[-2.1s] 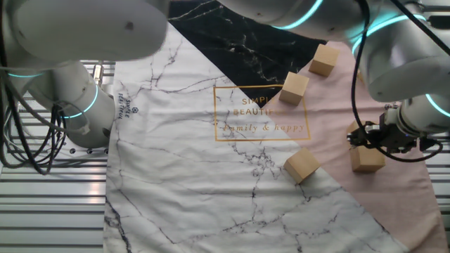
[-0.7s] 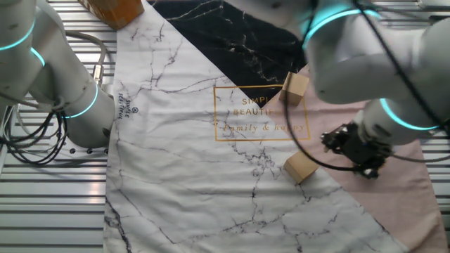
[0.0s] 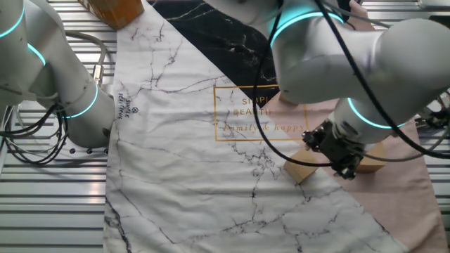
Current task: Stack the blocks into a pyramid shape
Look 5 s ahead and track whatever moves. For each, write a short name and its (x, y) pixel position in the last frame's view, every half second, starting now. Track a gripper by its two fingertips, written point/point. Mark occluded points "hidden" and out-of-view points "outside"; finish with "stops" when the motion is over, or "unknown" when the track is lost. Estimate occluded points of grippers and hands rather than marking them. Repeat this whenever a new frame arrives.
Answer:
gripper: (311, 150)/(335, 173) (306, 150)/(330, 173) (301, 150)/(324, 173) (299, 149)/(321, 174) (297, 149)/(318, 173) (297, 150)/(317, 175) stops

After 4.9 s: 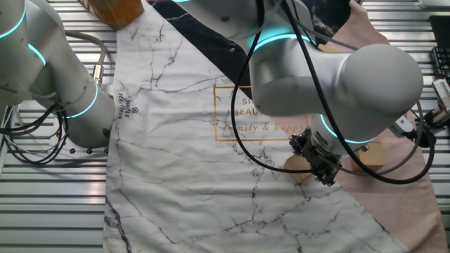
wooden cube: (302, 166) (302, 166) (302, 166) (302, 166) (302, 166) (302, 167) (302, 168) (302, 170) (303, 169) (306, 164) (313, 157)
gripper: (297, 153)/(317, 178) (297, 153)/(317, 178) (298, 153)/(318, 177) (299, 153)/(319, 177) (298, 153)/(318, 178) (298, 154)/(317, 179) (298, 154)/(317, 179) (300, 158)/(314, 177) (300, 158)/(314, 177) (303, 153)/(317, 171) (308, 148)/(323, 166)

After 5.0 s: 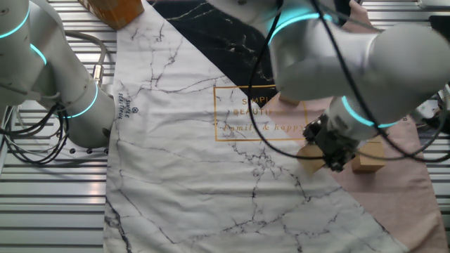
wooden cube: (313, 157) (316, 153) (324, 149) (333, 143) (341, 137) (349, 132) (355, 127) (363, 119) (368, 112) (373, 100) (373, 96)
gripper: (308, 148)/(323, 166) (314, 141)/(329, 159) (321, 137)/(337, 155) (328, 131)/(345, 149) (338, 123)/(356, 141) (344, 119)/(363, 135) (348, 115)/(368, 129) (356, 107)/(377, 120) (359, 101)/(380, 114) (367, 88)/(387, 102) (366, 85)/(385, 98)

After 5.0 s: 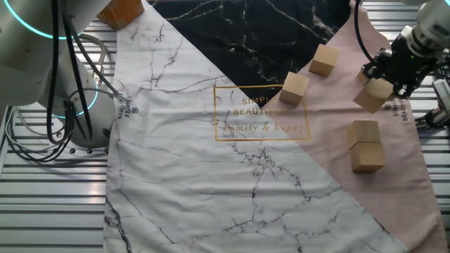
wooden cube: (373, 96) (375, 94) (376, 93) (376, 93) (376, 93) (376, 93) (376, 92) (375, 92) (375, 92) (369, 91) (363, 91)
gripper: (366, 85)/(385, 98) (366, 85)/(387, 96) (365, 87)/(387, 94) (365, 88)/(387, 91) (365, 88)/(387, 91) (365, 88)/(387, 91) (365, 88)/(387, 91) (364, 88)/(386, 91) (365, 88)/(387, 91) (360, 85)/(381, 88) (351, 86)/(372, 88)

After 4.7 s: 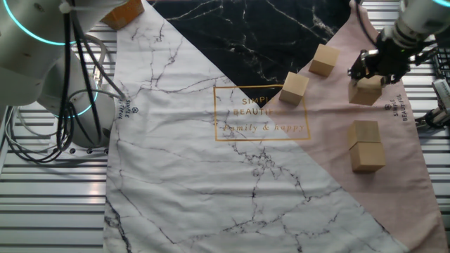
wooden cube: (365, 91) (362, 92) (359, 96) (356, 100) (356, 103) (358, 106) (359, 109) (360, 110) (361, 112) stops
gripper: (354, 85)/(376, 88) (351, 87)/(372, 90) (344, 94)/(365, 95) (345, 96)/(366, 97) (345, 99)/(366, 99) (347, 103)/(368, 103) (348, 105)/(369, 105) (349, 107)/(370, 106) (350, 109)/(371, 108) stops

